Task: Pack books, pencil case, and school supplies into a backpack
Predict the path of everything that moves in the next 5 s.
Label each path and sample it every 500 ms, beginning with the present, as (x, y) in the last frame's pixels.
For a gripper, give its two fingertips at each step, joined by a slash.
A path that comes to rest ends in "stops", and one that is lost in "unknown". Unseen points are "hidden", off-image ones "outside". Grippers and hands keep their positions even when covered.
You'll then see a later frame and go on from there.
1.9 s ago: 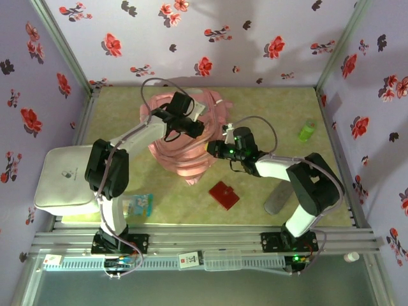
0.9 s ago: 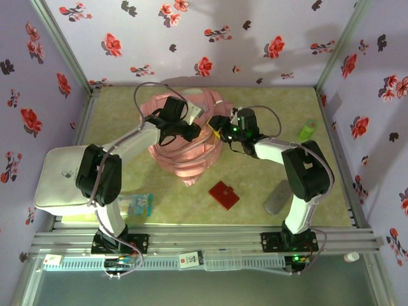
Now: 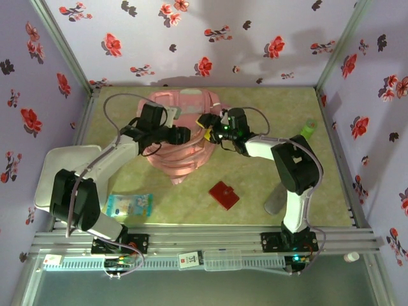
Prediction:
pink backpack: (180, 131) (180, 131) (180, 131) (180, 131) (180, 131) (181, 131) (184, 130) (185, 128) (189, 128) (194, 126) (197, 125)
left gripper: (190, 135)/(189, 137) (194, 141)/(194, 145) (197, 145)/(197, 151) (195, 146)/(195, 150) (193, 147)/(193, 149) (188, 149)/(188, 152) (193, 148)/(193, 151) (198, 148)/(198, 150) (191, 149)/(190, 151) (183, 148)/(182, 151) (188, 147)/(187, 149)
right gripper: (196, 122)/(205, 136) (196, 125)/(203, 137) (196, 128)/(201, 137) (196, 129)/(201, 136) (197, 129)/(200, 135) (200, 128)/(204, 137) (204, 127)/(207, 139) (206, 129)/(209, 139) (210, 129)/(214, 136) (217, 125)/(221, 134) (219, 123)/(222, 134)

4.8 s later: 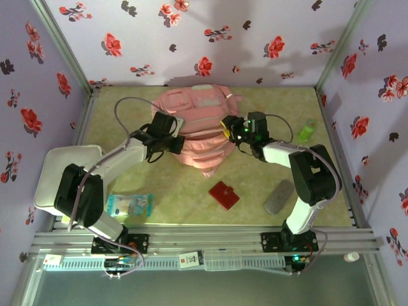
gray glasses case: (279, 197) (279, 197) (279, 197) (279, 197) (279, 197) (279, 197) (279, 197) (277, 198) (271, 191) (262, 179) (261, 177)
left gripper: (182, 145)/(182, 148) (197, 149)/(196, 152) (186, 144)/(185, 147) (177, 135)/(176, 137) (168, 123)/(167, 126) (165, 121)/(164, 124) stops
right gripper: (221, 121)/(224, 133) (215, 125)/(219, 136) (218, 126)/(221, 134) (210, 125)/(214, 134) (200, 124)/(205, 134) (227, 134)/(226, 145) (263, 146)/(254, 159) (266, 166)/(263, 177) (263, 168)/(261, 177) (256, 158)/(253, 166) (252, 161)/(248, 173)

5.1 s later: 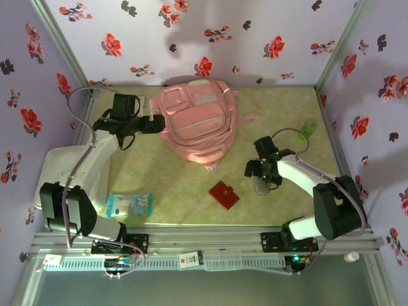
pink backpack: (196, 120) (196, 120) (196, 120) (196, 120) (196, 120) (196, 120) (197, 121) (200, 126) (204, 130) stops
gray glasses case: (261, 177) (259, 172) (257, 167) (255, 163) (253, 161) (252, 160) (252, 158) (247, 146) (232, 128) (215, 119) hidden
left gripper: (164, 122)/(164, 125) (178, 127)/(177, 130) (191, 132)/(190, 135) (203, 136)/(199, 140) (205, 136)/(197, 142) (204, 136)/(197, 140) (201, 131)/(198, 133) (201, 121)/(199, 124) (204, 115)/(203, 118) (206, 108)/(205, 111) (205, 105)/(204, 108)
right gripper: (251, 162)/(247, 176) (250, 161)/(247, 173) (250, 159)/(246, 170) (249, 158)/(245, 167) (246, 156)/(243, 165) (245, 155)/(242, 164) (244, 153)/(241, 161) (240, 142)/(237, 149) (227, 123)/(226, 132) (212, 114)/(215, 125) (211, 114)/(217, 127)

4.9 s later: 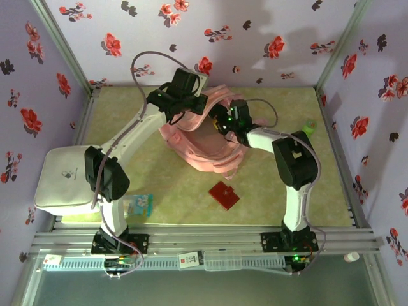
pink backpack: (205, 129) (206, 130) (206, 130) (205, 130) (206, 130) (207, 128) (211, 122) (215, 119) stops
left gripper: (205, 105)/(204, 108) (211, 112)/(209, 118) (193, 113)/(192, 122) (176, 114)/(178, 122) (173, 118)/(177, 126) (174, 121)/(177, 128) (184, 125)/(187, 130) (191, 128)/(194, 133) (195, 130)/(197, 134) stops
right gripper: (210, 112)/(215, 125) (231, 122)/(235, 132) (241, 123)/(243, 131) (236, 123)/(236, 131) (230, 125)/(229, 133) (229, 124)/(228, 131) (235, 115)/(234, 121) (228, 121)/(225, 128) (208, 138)/(206, 149) (200, 140)/(198, 147) (200, 140)/(199, 147)

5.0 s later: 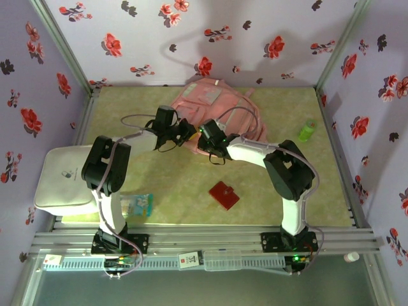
right gripper: (200, 140)/(199, 147) (206, 143)/(205, 149) (211, 146)/(211, 152) (213, 147)/(212, 152) (214, 148)/(213, 152) (219, 147)/(218, 150) (228, 145)/(228, 149) (226, 145)/(226, 150) (224, 146)/(224, 151) (224, 146)/(224, 151) (228, 145)/(228, 149)

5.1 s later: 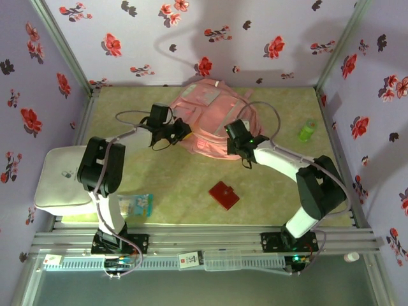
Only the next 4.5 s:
pink backpack: (214, 119) (198, 119) (195, 119) (192, 119) (190, 120) (189, 120) (189, 120) (188, 120) (187, 122) (183, 123)
left gripper: (190, 129)/(192, 133) (173, 122)/(167, 134) (172, 125)/(168, 135) (172, 128)/(169, 135) (171, 131)/(171, 136) (170, 132)/(170, 136) (170, 132)/(170, 136) (167, 130)/(166, 137) (159, 124)/(152, 137) (158, 126)/(153, 138)
right gripper: (228, 145)/(228, 149) (199, 144)/(200, 148) (193, 144)/(194, 148) (190, 144)/(190, 148) (186, 144)/(186, 148) (195, 141)/(195, 145) (200, 139)/(201, 143) (199, 139)/(200, 143) (193, 138)/(194, 142) (181, 139)/(182, 143)

